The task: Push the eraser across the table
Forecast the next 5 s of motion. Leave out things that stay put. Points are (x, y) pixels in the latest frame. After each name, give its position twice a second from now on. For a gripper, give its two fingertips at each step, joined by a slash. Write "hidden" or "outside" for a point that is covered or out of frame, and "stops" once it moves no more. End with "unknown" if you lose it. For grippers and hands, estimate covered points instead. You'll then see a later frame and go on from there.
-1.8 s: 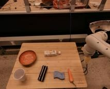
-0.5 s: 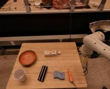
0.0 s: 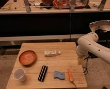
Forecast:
robot's right gripper: (78, 65)/(75, 53) (73, 66)/(69, 54) (69, 68)/(64, 56) (67, 69)/(60, 58) (64, 71)/(57, 60) (63, 72)/(55, 62) (62, 72)/(54, 63) (62, 73)/(53, 63) (61, 74)/(52, 64) (61, 75)/(51, 66) (60, 75)/(51, 67)

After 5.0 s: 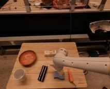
black striped eraser: (43, 73) (43, 73) (43, 73) (43, 73) (43, 73) (43, 73) (42, 74) (41, 74) (41, 74) (40, 74) (38, 74)
robot's right gripper: (60, 75)/(51, 67) (57, 74)/(53, 71) (54, 74)/(53, 74) (52, 75)/(51, 74) (51, 74)/(50, 74) (48, 74)/(48, 73) (47, 74)/(46, 73) (46, 74)/(45, 74) (46, 74)/(45, 74) (45, 74)/(44, 74) (43, 74)/(43, 74)

